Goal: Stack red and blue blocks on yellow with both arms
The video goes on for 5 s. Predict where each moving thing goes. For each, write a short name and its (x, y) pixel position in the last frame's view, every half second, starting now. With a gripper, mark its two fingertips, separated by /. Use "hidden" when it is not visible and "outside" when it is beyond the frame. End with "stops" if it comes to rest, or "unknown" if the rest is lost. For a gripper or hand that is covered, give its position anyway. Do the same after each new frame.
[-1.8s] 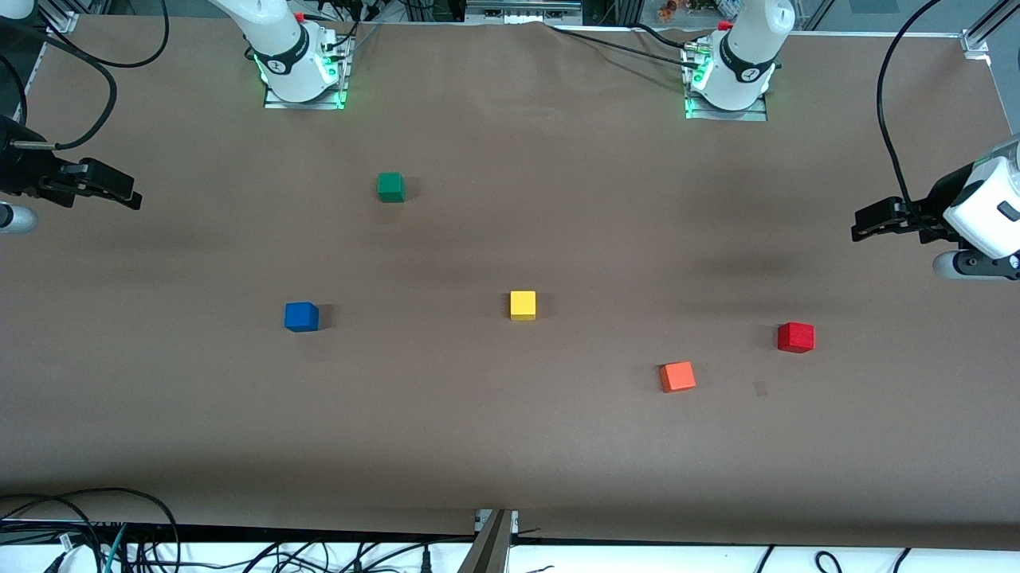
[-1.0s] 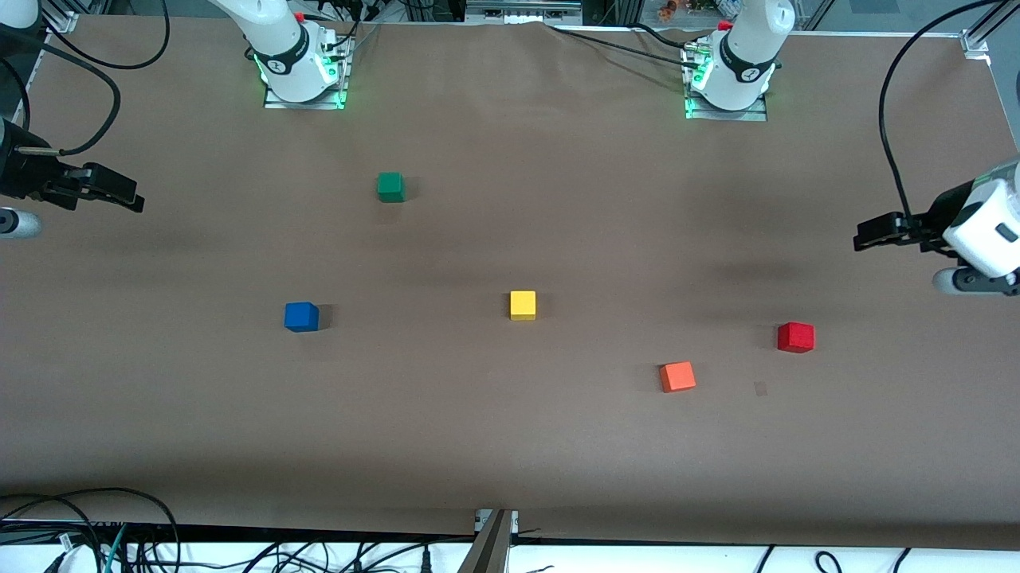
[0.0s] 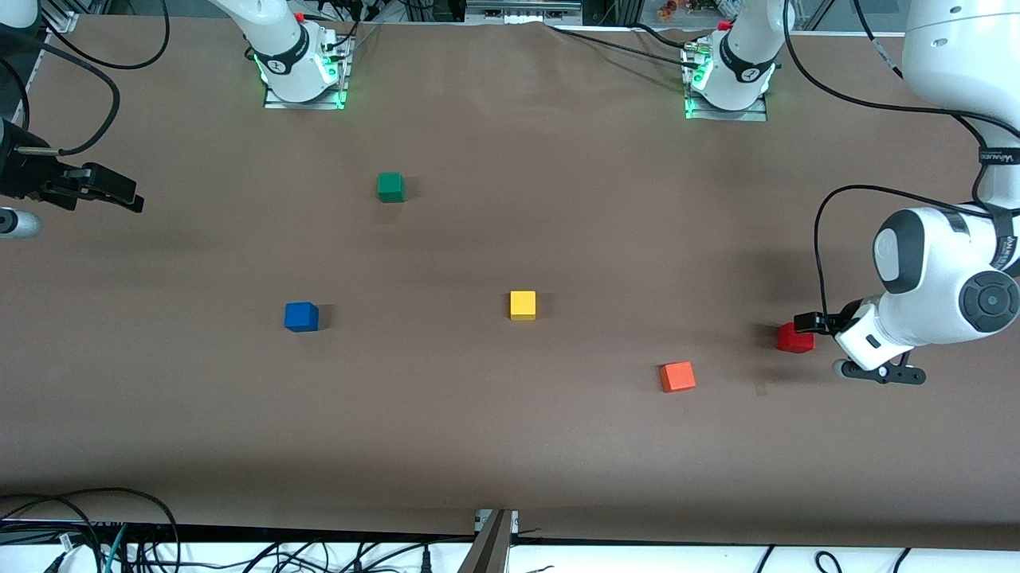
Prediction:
red block: (795, 337) (795, 337) (795, 337) (794, 337) (791, 343) (736, 351) hidden (543, 288) (535, 294) (527, 297) (524, 298)
robot's left gripper: (798, 328)/(846, 333) (784, 326)/(828, 332) (779, 323)/(821, 330) (774, 326)/(816, 332) (779, 329)/(804, 333) (738, 346)/(765, 348) (576, 296)/(604, 298) (523, 282)/(549, 283) (513, 289)/(540, 291) stops
robot's right gripper: (78, 204)/(138, 206) (78, 204)/(138, 206) (77, 204)/(138, 206) (76, 206)/(137, 208) (76, 212)/(138, 214) (79, 214)/(140, 216) (135, 250)/(189, 251) (230, 298)/(278, 293) (259, 323)/(303, 319) (270, 327)/(312, 322) (284, 325)/(312, 323)

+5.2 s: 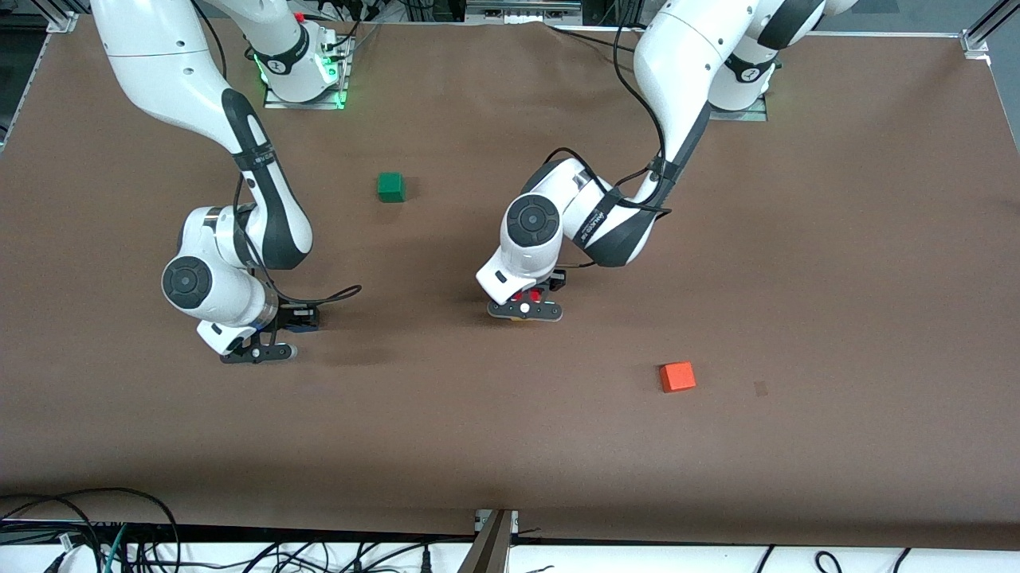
blue block: (301, 317) (292, 321) (318, 312) (345, 302) (434, 289) (519, 279) stops
robot's left gripper: (512, 286)/(537, 288) (511, 287)/(537, 289) (505, 288)/(541, 289) (545, 318)/(594, 314) (776, 335)/(835, 332) (896, 292)/(959, 288) (881, 242)/(942, 237) (866, 236)/(926, 233) stops
robot's right gripper: (287, 325)/(311, 323) (277, 328)/(302, 325) (268, 324)/(296, 320) (307, 314)/(334, 314) (414, 292)/(442, 293) (504, 286)/(531, 285) (505, 290)/(532, 289) (510, 290)/(536, 290) (511, 289)/(538, 289) (507, 291)/(540, 291) (494, 292)/(541, 292)

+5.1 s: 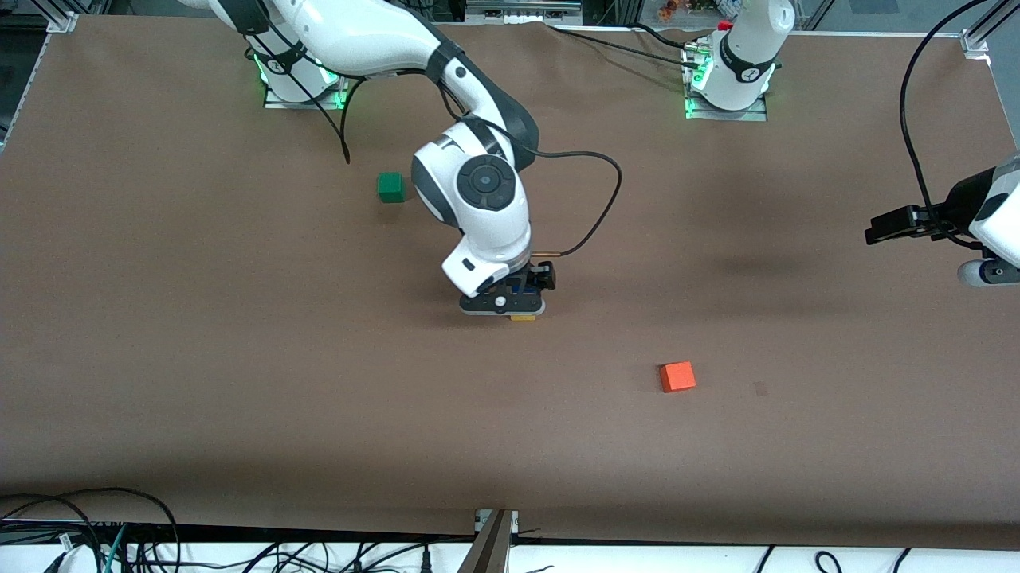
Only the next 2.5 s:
robot's right gripper: (488, 292)/(536, 293) (337, 302)/(392, 315) (194, 253)/(249, 265) (118, 195)/(174, 203) (129, 195)/(185, 198) (118, 197)/(176, 198)

